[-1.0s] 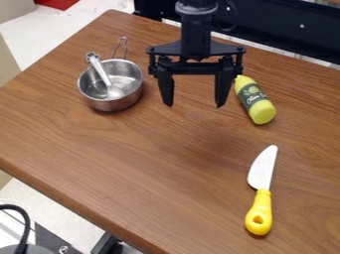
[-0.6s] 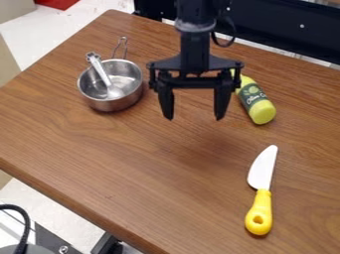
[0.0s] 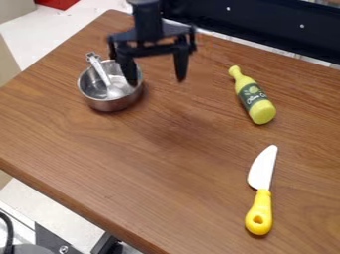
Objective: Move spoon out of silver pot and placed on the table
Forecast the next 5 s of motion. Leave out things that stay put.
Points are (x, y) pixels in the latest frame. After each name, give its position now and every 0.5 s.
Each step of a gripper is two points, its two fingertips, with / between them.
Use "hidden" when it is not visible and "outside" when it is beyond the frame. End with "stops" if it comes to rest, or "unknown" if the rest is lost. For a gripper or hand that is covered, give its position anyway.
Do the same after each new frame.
silver spoon: (105, 77) (105, 77) (105, 77) (105, 77) (105, 77) (105, 77) (105, 77) (110, 76) (110, 76) (113, 42) (115, 42)
black robot gripper: (134, 86)/(181, 82) (96, 47)/(140, 39) (87, 54)/(128, 45) (88, 68)/(126, 58) (88, 80)/(125, 68) (91, 87)/(127, 76) (96, 91)/(131, 81) (106, 89)/(121, 85) (107, 90)/(119, 86) (108, 52)/(120, 46) (109, 51)/(123, 45)

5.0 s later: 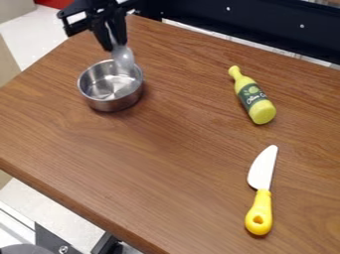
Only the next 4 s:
silver spoon: (115, 42) (133, 83) (146, 117) (150, 130) (148, 135) (132, 133) stops
black robot gripper: (109, 51)/(123, 45) (126, 89)/(142, 87) (138, 122)/(153, 124) (140, 136)/(153, 142) (138, 140)/(149, 145) (123, 137)/(136, 142) (122, 130)/(143, 137) (121, 123)/(150, 132) (120, 116)/(157, 128)

